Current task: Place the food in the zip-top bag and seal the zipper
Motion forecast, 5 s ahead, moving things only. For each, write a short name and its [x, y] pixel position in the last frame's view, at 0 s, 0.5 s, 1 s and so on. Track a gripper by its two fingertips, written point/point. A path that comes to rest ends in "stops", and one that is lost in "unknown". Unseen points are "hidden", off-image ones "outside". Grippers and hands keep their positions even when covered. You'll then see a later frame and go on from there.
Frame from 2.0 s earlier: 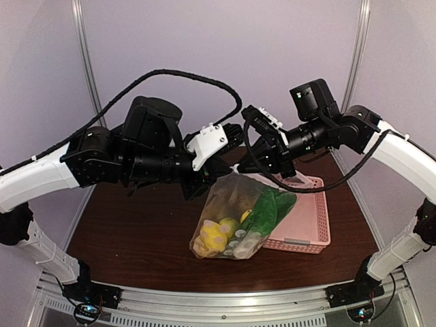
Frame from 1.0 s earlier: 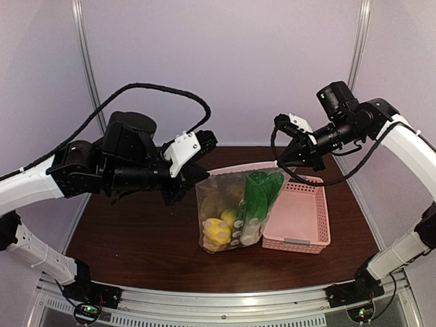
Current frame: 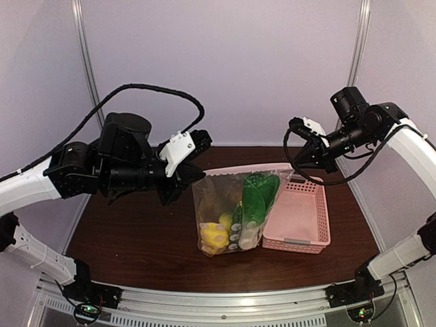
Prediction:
clear zip-top bag of food: [236, 206] [230, 195] [211, 161] [205, 210] [200, 220] [196, 218] [196, 218] [203, 210] [234, 228] [219, 214] [207, 204]
left gripper: [206, 173]/[205, 176] [196, 150]/[196, 153] [203, 126]/[202, 128] [193, 219]/[193, 223] [189, 222]/[190, 230] [204, 256]/[205, 263] [203, 262]/[210, 263] [202, 233]/[205, 234] [212, 202]/[212, 207] [200, 176]/[200, 180] [194, 165]/[194, 168]
right gripper: [292, 163]/[293, 166] [292, 140]/[293, 155] [298, 132]/[296, 144] [303, 143]/[301, 156] [304, 149]/[301, 163] [292, 164]/[287, 177] [292, 166]/[288, 179] [294, 168]/[291, 181] [294, 166]/[301, 184] [280, 183]/[289, 202] [256, 187]/[260, 206]

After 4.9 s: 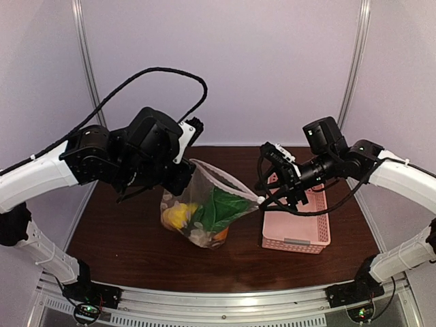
clear zip-top bag of food: [206, 204] [209, 204] [208, 202] [214, 206] [222, 210] [224, 211] [224, 211] [223, 216] [223, 220] stops
left gripper: [195, 164]/[194, 168] [190, 170]/[189, 173] [185, 171]/[184, 174] [214, 159]/[214, 169] [248, 145]/[249, 163] [257, 152]/[257, 167] [262, 161]/[260, 172] [261, 165]/[260, 172] [258, 173]/[257, 177] [257, 176]/[256, 179] [255, 176]/[254, 179]
right gripper: [256, 187]/[261, 207] [253, 191]/[254, 195] [253, 185]/[253, 189] [254, 182]/[255, 185] [255, 177]/[256, 181] [256, 176]/[258, 181] [258, 176]/[259, 181] [259, 176]/[260, 180] [259, 170]/[262, 179] [259, 172]/[260, 179] [262, 172]/[263, 175]

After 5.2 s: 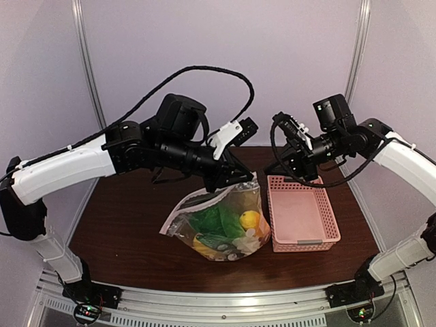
left gripper: [253, 176]/[253, 178] [246, 178]/[245, 181] [250, 173]/[249, 176] [254, 168]/[253, 172] [244, 176]/[244, 180] [249, 176]/[249, 181] [250, 176]/[250, 182] [239, 179]/[239, 183] [237, 181]/[236, 185] [245, 183]/[245, 187] [244, 180]/[244, 184]
right gripper: [264, 170]/[266, 172] [266, 167]/[266, 170] [261, 169]/[262, 172] [256, 171]/[257, 174] [259, 169]/[260, 172] [255, 172]/[257, 176] [254, 173]/[255, 177] [261, 164]/[262, 167] [258, 164]/[260, 169] [245, 176]/[248, 185] [245, 178]/[246, 184]

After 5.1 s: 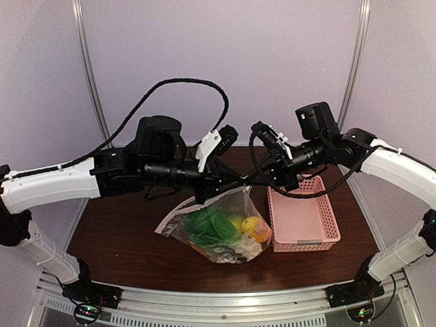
clear zip-top bag of food: [218, 224] [218, 224] [218, 225] [220, 225] [221, 225] [223, 221] [226, 211] [229, 203] [231, 200] [233, 199] [236, 201]
left gripper: [244, 180]/[244, 183] [241, 181]/[241, 185] [238, 183]/[237, 186] [243, 183]/[243, 187] [244, 181]/[243, 185] [241, 177]/[241, 180] [218, 182]/[217, 185] [195, 188]/[194, 191] [185, 193]/[184, 196] [187, 192]/[186, 195] [202, 187]/[201, 190]
right gripper: [245, 178]/[245, 183] [245, 175]/[247, 183] [245, 170]/[249, 182] [244, 174]/[246, 182] [244, 179]/[245, 184] [247, 172]/[248, 176] [256, 160]/[257, 163] [264, 148]/[265, 151] [263, 145]/[264, 148] [260, 134]/[261, 142] [246, 148]/[251, 173]

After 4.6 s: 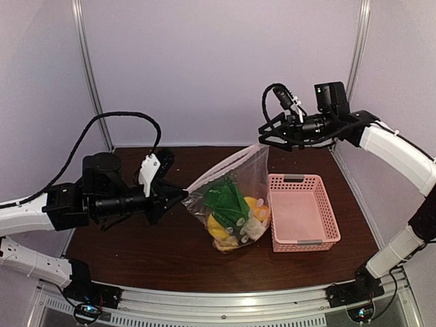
clear zip-top bag of food: [233, 199] [238, 202] [240, 204] [239, 206] [237, 208] [237, 207] [239, 205] [242, 202] [242, 201] [241, 201] [235, 204]
left gripper: [188, 192]/[187, 195] [208, 185]/[207, 188] [213, 188]/[212, 192] [213, 183]/[214, 193] [201, 188]/[206, 202] [201, 193]/[202, 200] [204, 190]/[203, 193] [206, 185]/[205, 188] [206, 184]/[205, 187] [204, 183]/[204, 186] [193, 182]/[192, 185]
right gripper: [259, 130]/[260, 140] [241, 154]/[248, 186] [239, 155]/[248, 188] [232, 164]/[238, 182] [230, 170]/[232, 177] [232, 170]/[234, 175] [223, 170]/[227, 178] [210, 170]/[215, 183] [207, 170]/[211, 183] [206, 173]/[209, 181] [207, 175]/[210, 178]

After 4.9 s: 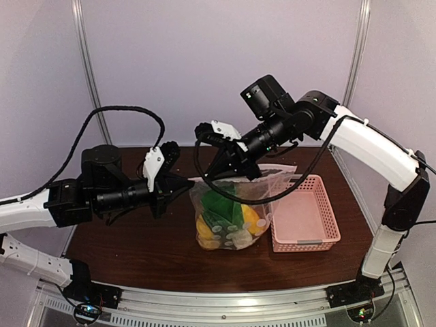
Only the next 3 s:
clear zip-top bag of food: [236, 204] [231, 205] [228, 204] [226, 204] [225, 217] [223, 233] [222, 247]
left gripper: [194, 182]/[193, 185] [185, 182]/[185, 185] [183, 181]/[182, 183] [181, 181]/[181, 183] [172, 173]/[176, 182] [161, 164]/[172, 181] [151, 157]/[168, 181]
right gripper: [204, 176]/[207, 179] [230, 168]/[233, 171] [256, 164]/[258, 167] [265, 162]/[268, 166] [274, 159]/[278, 169] [282, 155]/[288, 172] [290, 152]/[297, 176]

